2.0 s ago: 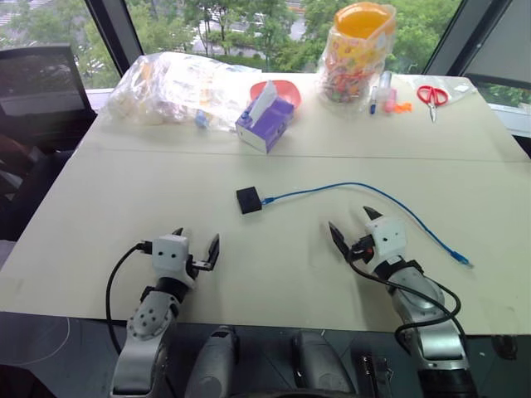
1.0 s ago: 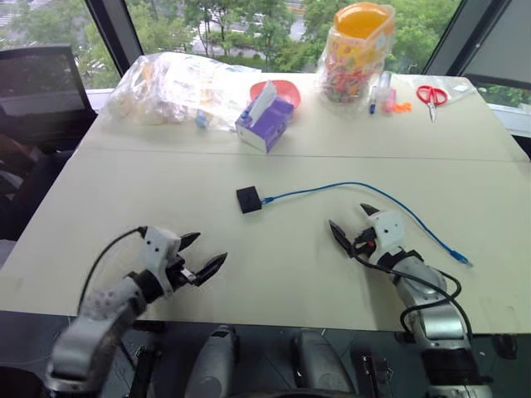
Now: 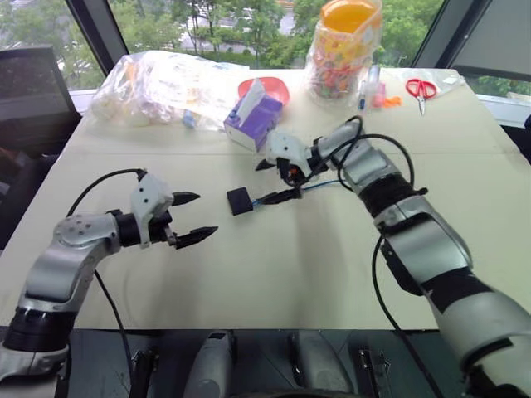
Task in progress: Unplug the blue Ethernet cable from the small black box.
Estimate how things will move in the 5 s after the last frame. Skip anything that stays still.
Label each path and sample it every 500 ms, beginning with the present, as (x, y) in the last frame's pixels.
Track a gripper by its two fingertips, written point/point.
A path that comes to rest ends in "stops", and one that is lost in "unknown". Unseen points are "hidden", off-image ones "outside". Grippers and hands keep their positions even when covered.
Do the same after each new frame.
small black box: (240, 201) (237, 201) (241, 197) (256, 184) (259, 212) (258, 227) (263, 225) (263, 221) (252, 225) (245, 221) (234, 220)
blue Ethernet cable: (363, 185) (360, 185) (361, 189) (367, 197) (374, 219) (374, 224) (378, 224) (379, 231) (371, 242) (365, 243) (358, 244)
left gripper: (200, 196)/(218, 227) (190, 200)/(212, 231) (182, 187)/(207, 220) (209, 165)/(225, 212) (228, 163)/(237, 215) (239, 183)/(244, 235) (243, 190)/(248, 242) (250, 189)/(254, 243) (256, 197)/(260, 236) (254, 212)/(255, 228) (246, 213)/(247, 226)
right gripper: (256, 202)/(255, 170) (256, 207)/(257, 189) (261, 205)/(263, 198) (281, 195)/(282, 190) (290, 217)/(292, 211) (287, 222)/(289, 215) (292, 220)/(294, 213) (295, 224)/(297, 217) (285, 229)/(287, 222) (285, 224)/(284, 214) (291, 224)/(284, 203)

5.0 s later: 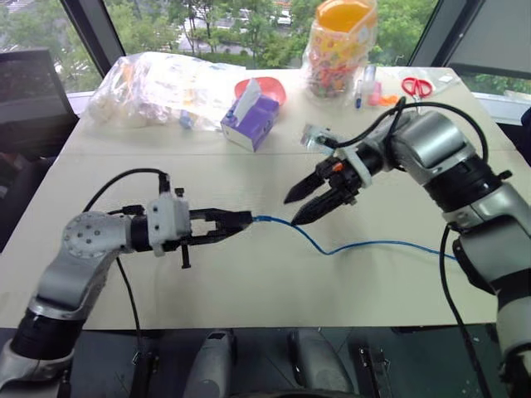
small black box: (234, 220) (222, 179) (224, 175) (226, 174) (226, 174) (226, 173) (226, 173) (225, 172) (224, 170) (228, 173) (215, 179)
blue Ethernet cable: (358, 244) (332, 229) (332, 226) (332, 225) (332, 224) (332, 224) (331, 228) (329, 233) (327, 238) (330, 238) (322, 240)
left gripper: (246, 213)/(247, 226) (232, 177)/(237, 188) (235, 174)/(240, 185) (236, 173)/(241, 184) (236, 173)/(241, 184) (236, 173)/(241, 183) (234, 173)/(239, 183) (231, 172)/(236, 182) (227, 172)/(232, 180) (230, 175)/(234, 183) (218, 181)/(222, 189)
right gripper: (291, 224)/(284, 203) (277, 178)/(276, 141) (245, 177)/(249, 144) (242, 175)/(248, 143) (245, 173)/(250, 149) (248, 170)/(252, 154) (248, 169)/(252, 155) (249, 165)/(253, 154) (249, 162)/(253, 153) (256, 162)/(259, 154) (279, 148)/(276, 138)

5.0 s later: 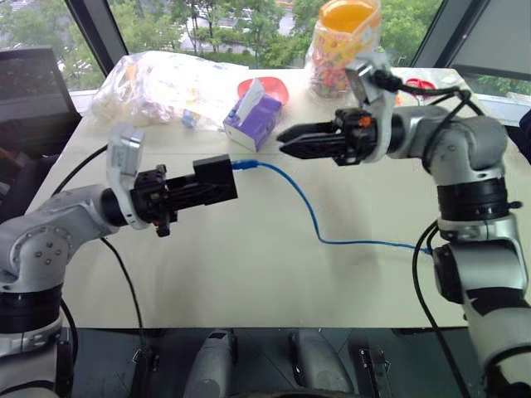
small black box: (215, 179) (218, 177) (221, 177) (222, 177) (222, 177) (222, 176) (226, 176) (245, 183) (244, 180) (250, 182) (250, 196)
blue Ethernet cable: (322, 240) (319, 236) (320, 237) (321, 238) (322, 237) (326, 233) (326, 239) (330, 247) stops
left gripper: (218, 181)/(222, 189) (222, 178)/(226, 187) (224, 178)/(228, 187) (225, 178)/(229, 186) (225, 177)/(229, 186) (225, 177)/(230, 185) (231, 177)/(236, 186) (249, 183)/(254, 193) (244, 177)/(251, 186) (246, 174)/(257, 184) (230, 188)/(252, 207)
right gripper: (279, 148)/(276, 138) (267, 160)/(264, 149) (253, 165)/(251, 153) (244, 168)/(243, 156) (247, 163)/(249, 155) (267, 151)/(269, 147) (285, 153)/(287, 150) (297, 161)/(304, 155) (309, 146)/(332, 131) (309, 140)/(334, 127) (306, 142)/(330, 128)

